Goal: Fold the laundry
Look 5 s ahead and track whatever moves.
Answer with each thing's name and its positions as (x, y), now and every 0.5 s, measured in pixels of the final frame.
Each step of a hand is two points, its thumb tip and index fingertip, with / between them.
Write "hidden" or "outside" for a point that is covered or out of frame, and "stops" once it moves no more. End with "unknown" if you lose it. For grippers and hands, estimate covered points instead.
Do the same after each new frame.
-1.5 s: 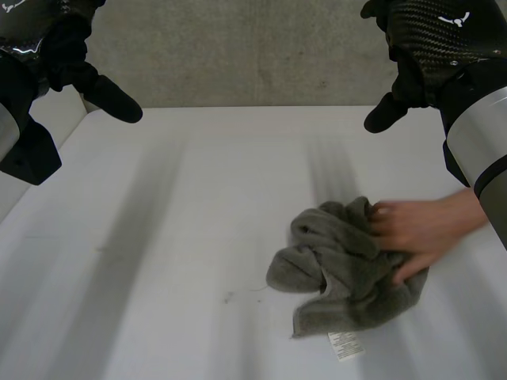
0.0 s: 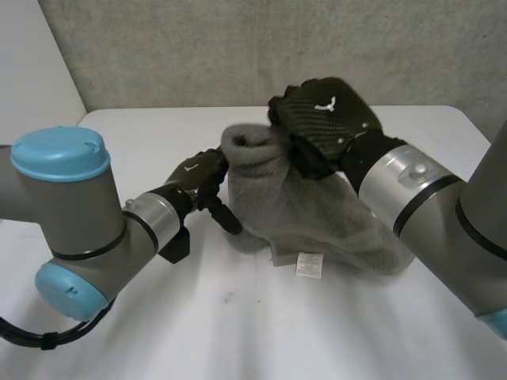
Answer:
grey towel: (305, 208) (270, 212) (234, 216) (227, 232) (238, 256) (238, 256) (244, 260) (244, 260) (246, 256) (230, 247) (207, 231)
left robot hand: (238, 230)/(231, 158) (232, 242)/(224, 174) (226, 253)/(217, 189) (222, 257)/(223, 190) (217, 256)/(239, 181) (257, 264)/(303, 217) (280, 223)/(295, 211) (271, 244)/(306, 215) (276, 233)/(306, 207) (233, 201)/(253, 179) (179, 181)/(195, 159)
right robot hand: (297, 165)/(276, 131) (293, 177)/(261, 130) (290, 190)/(247, 130) (310, 232)/(276, 163) (346, 294)/(334, 218) (369, 287)/(364, 211) (367, 292)/(358, 216) (362, 306)/(351, 231) (362, 309)/(350, 234) (337, 290)/(330, 221) (309, 208)/(304, 174)

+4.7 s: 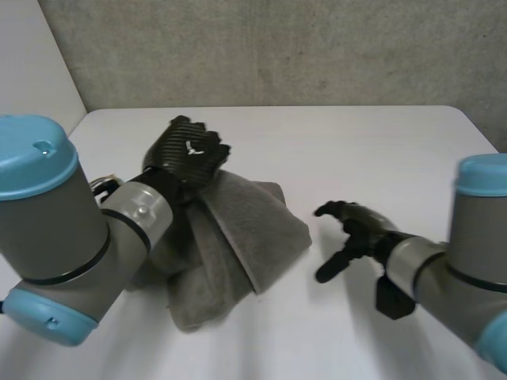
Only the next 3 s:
grey towel: (218, 241) (200, 224) (217, 226) (234, 228) (248, 230) stops
left robot hand: (200, 188)/(219, 165) (164, 177)/(178, 156) (163, 192)/(177, 169) (162, 207)/(176, 183) (162, 219)/(175, 194) (163, 223)/(177, 198) (164, 225)/(178, 200)
right robot hand: (319, 278)/(315, 213) (302, 161)/(296, 149) (321, 204)/(310, 184) (340, 247)/(325, 219) (354, 276)/(335, 243) (341, 265)/(325, 236) (337, 251)/(321, 229)

